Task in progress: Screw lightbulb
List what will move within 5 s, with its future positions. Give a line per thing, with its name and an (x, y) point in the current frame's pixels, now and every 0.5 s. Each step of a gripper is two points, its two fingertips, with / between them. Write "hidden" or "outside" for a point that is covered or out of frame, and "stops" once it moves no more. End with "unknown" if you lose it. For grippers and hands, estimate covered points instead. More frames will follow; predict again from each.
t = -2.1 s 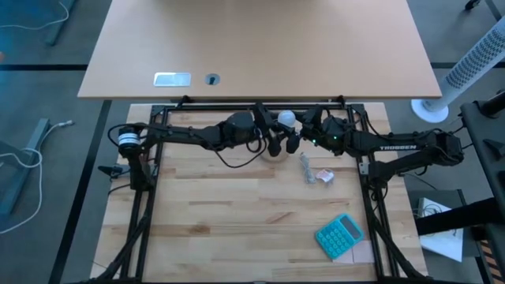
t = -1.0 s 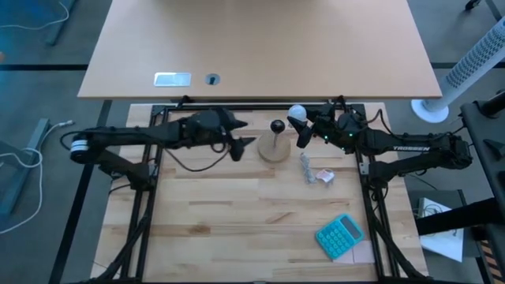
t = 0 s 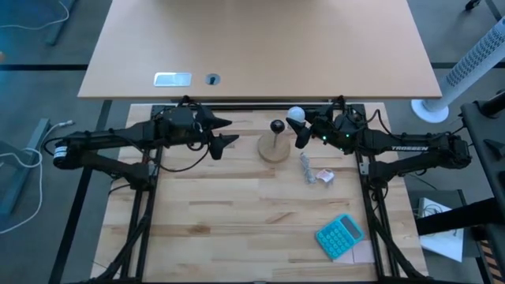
white light bulb: (296, 116) (295, 118) (292, 121) (292, 116) (294, 108) (296, 105) (297, 103) (298, 102) (296, 100) (278, 99) (264, 100)
robot's left gripper: (232, 123)/(238, 136) (234, 122)/(241, 135) (239, 124)/(246, 136) (236, 121)/(243, 132) (234, 116)/(242, 125) stops
robot's right gripper: (287, 118)/(295, 111) (286, 121)/(294, 112) (285, 124)/(292, 114) (283, 121)/(291, 111) (285, 113)/(292, 100) (287, 108)/(294, 95) (287, 109)/(294, 96) (290, 108)/(297, 95) (293, 105)/(300, 92) (267, 101)/(275, 90) (251, 107)/(258, 95)

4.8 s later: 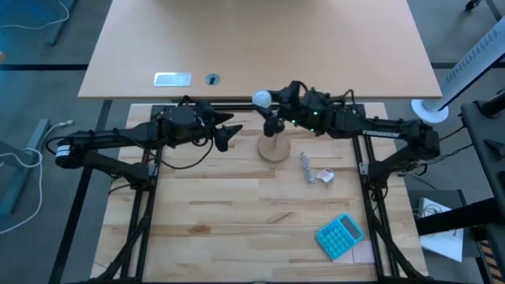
white light bulb: (262, 99) (268, 100) (275, 110) (275, 114) (275, 114) (275, 117) (275, 118) (275, 118) (276, 118) (276, 120) (271, 123)
robot's left gripper: (234, 116)/(242, 126) (234, 116)/(242, 126) (235, 113)/(243, 124) (240, 135)/(242, 150) (253, 139)/(256, 154) (267, 122)/(269, 135) (274, 126)/(276, 136) (279, 133)/(280, 141) (279, 133)/(280, 138) (282, 139)/(283, 140) (266, 145)/(267, 146)
robot's right gripper: (254, 103)/(262, 92) (260, 105)/(267, 92) (268, 115)/(274, 102) (269, 121)/(273, 107) (269, 121)/(273, 106) (269, 123)/(273, 109) (269, 124)/(273, 110) (269, 124)/(274, 110) (269, 124)/(274, 111) (269, 125)/(274, 111) (264, 129)/(268, 116)

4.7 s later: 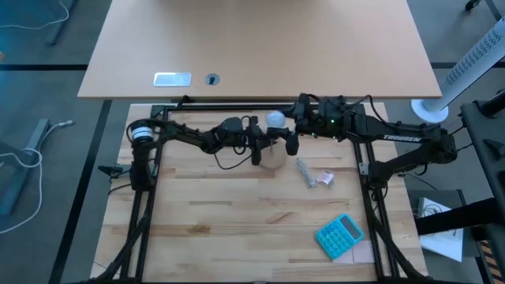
white light bulb: (275, 121) (269, 124) (262, 127) (257, 130) (256, 130) (257, 129) (258, 126) (260, 124) (262, 122) stops
lamp with round wooden base: (272, 150) (267, 152) (262, 155) (258, 156) (256, 156) (256, 153) (256, 151) (256, 149) (256, 148) stops
bundled power cord with tagged plug: (314, 175) (310, 176) (305, 178) (302, 178) (300, 178) (300, 177) stops
robot's left gripper: (277, 140)/(277, 142) (265, 147)/(265, 149) (263, 147)/(263, 149) (262, 147)/(263, 149) (261, 145)/(262, 147) (260, 143)/(261, 145) (261, 141)/(261, 142) (263, 137)/(263, 138) (262, 135)/(263, 136) (264, 134)/(265, 136) (262, 130)/(265, 135)
robot's right gripper: (269, 127)/(273, 113) (259, 132)/(263, 120) (253, 134)/(257, 121) (251, 135)/(255, 122) (250, 136)/(254, 124) (250, 136)/(255, 125) (251, 132)/(258, 121) (253, 128)/(260, 118) (254, 125)/(262, 115) stops

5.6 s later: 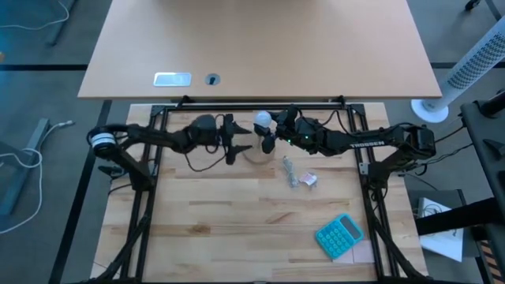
white light bulb: (263, 120) (262, 120) (261, 121) (261, 121) (262, 117) (264, 112) (265, 110) (265, 111) (264, 112) (264, 115) (264, 118)
lamp with round wooden base: (259, 146) (259, 146) (259, 146) (259, 146) (260, 142) (261, 138) (262, 136) (264, 137) (264, 139) (264, 141) (264, 143)
bundled power cord with tagged plug: (298, 174) (298, 174) (298, 174) (298, 174) (299, 171) (303, 162) (307, 155) (309, 154) (311, 155) stops
robot's left gripper: (252, 133)/(253, 146) (263, 133)/(262, 147) (266, 129)/(264, 142) (266, 130)/(265, 138) (267, 122)/(267, 130) (267, 115)/(270, 122) (267, 112)/(271, 119) (268, 115)/(271, 122) (268, 115)/(271, 122) (268, 118)/(272, 132) (264, 124)/(263, 139)

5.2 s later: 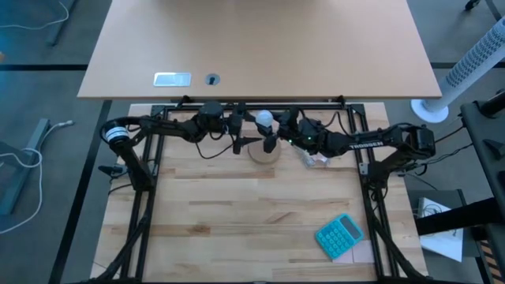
white light bulb: (264, 119) (264, 120) (264, 120) (264, 120) (264, 119) (268, 112) (273, 107) (271, 109) (268, 115) stops
lamp with round wooden base: (264, 144) (264, 145) (264, 145) (264, 145) (262, 145) (265, 141) (271, 135) (271, 138) (271, 143) stops
bundled power cord with tagged plug: (313, 157) (313, 157) (313, 157) (313, 157) (312, 155) (313, 148) (317, 136) (316, 130) stops
robot's left gripper: (264, 124)/(263, 140) (263, 127)/(258, 139) (268, 131)/(262, 143) (273, 129)/(266, 139) (271, 129)/(267, 136) (274, 118)/(273, 125) (278, 110)/(280, 118) (275, 110)/(279, 123) (275, 115)/(276, 131) (270, 122)/(265, 138) (274, 122)/(269, 136)
robot's right gripper: (256, 124)/(264, 114) (256, 126)/(263, 116) (256, 126)/(263, 116) (256, 127)/(263, 116) (256, 126)/(263, 116) (259, 119)/(267, 110) (262, 114)/(271, 105) (261, 115)/(271, 106) (261, 119)/(270, 111) (259, 123)/(267, 114) (259, 123)/(267, 114)

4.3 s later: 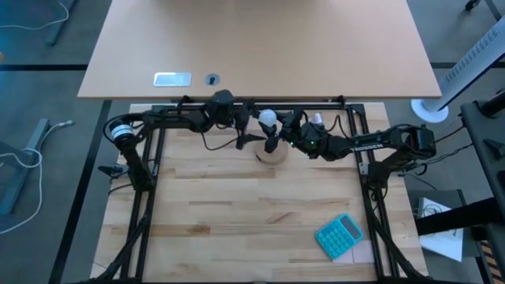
robot's left gripper: (270, 122)/(266, 138) (274, 122)/(269, 137) (273, 127)/(270, 134) (273, 123)/(271, 130) (271, 114)/(272, 121) (269, 112)/(273, 119) (267, 111)/(272, 126) (270, 120)/(265, 136) (266, 114)/(264, 128) (273, 121)/(268, 134) (273, 124)/(269, 132)

